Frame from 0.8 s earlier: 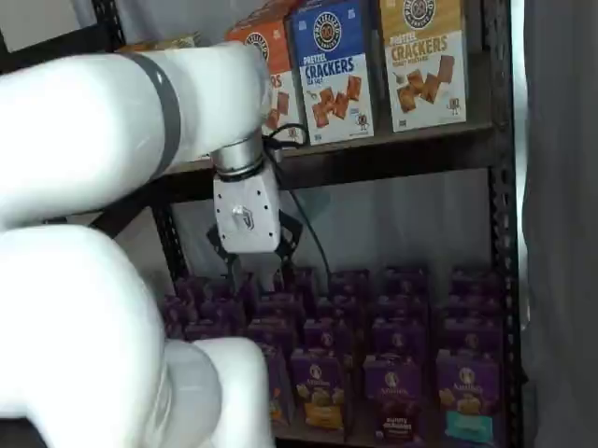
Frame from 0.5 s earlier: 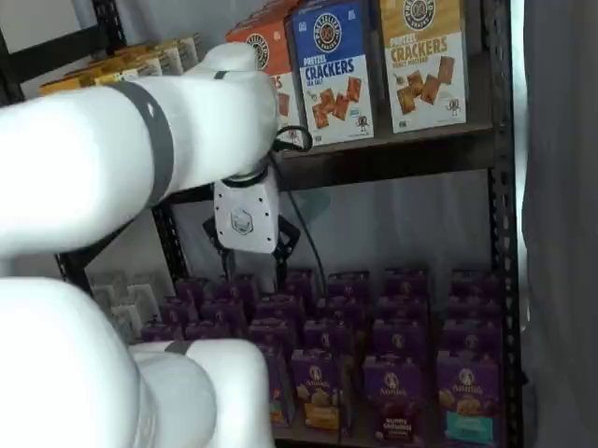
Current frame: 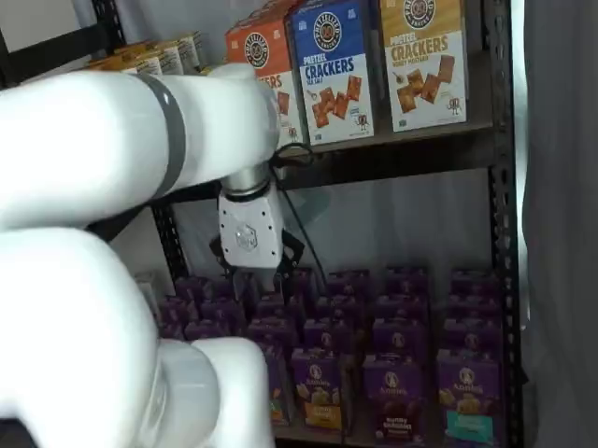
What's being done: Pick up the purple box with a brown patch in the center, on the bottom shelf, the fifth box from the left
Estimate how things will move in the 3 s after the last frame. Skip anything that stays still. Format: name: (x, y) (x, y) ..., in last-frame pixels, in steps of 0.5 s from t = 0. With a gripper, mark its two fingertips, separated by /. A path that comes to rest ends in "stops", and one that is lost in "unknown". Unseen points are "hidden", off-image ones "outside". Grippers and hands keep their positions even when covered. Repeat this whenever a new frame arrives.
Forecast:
gripper: (241, 291)/(286, 295) (253, 305)/(297, 307) (273, 314)/(315, 312) (283, 327)/(324, 327) (293, 342)/(333, 343) (302, 352)/(341, 351) (315, 356)/(352, 356)

